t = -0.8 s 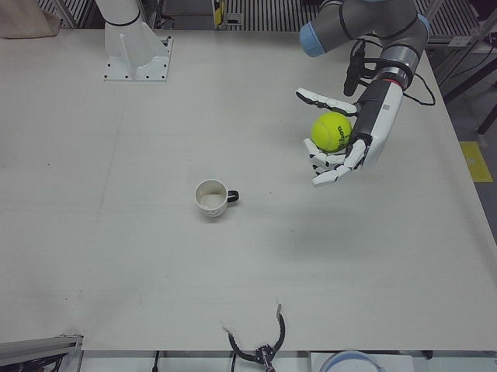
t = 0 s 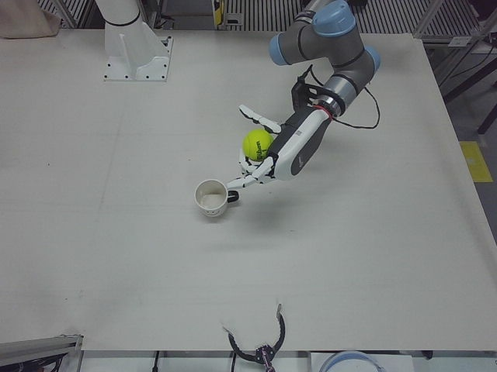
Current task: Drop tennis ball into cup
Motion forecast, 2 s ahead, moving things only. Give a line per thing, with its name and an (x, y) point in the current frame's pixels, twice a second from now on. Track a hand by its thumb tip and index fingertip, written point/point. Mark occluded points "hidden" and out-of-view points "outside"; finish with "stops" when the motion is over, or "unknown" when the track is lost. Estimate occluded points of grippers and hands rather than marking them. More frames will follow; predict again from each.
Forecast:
yellow tennis ball: (259, 145) (236, 159) (214, 172) (212, 184) (213, 196)
five-fingered robot hand: (241, 108)/(228, 186) (222, 121)/(208, 200) (203, 134)/(188, 214) (224, 134)/(214, 219) (253, 133)/(248, 222)

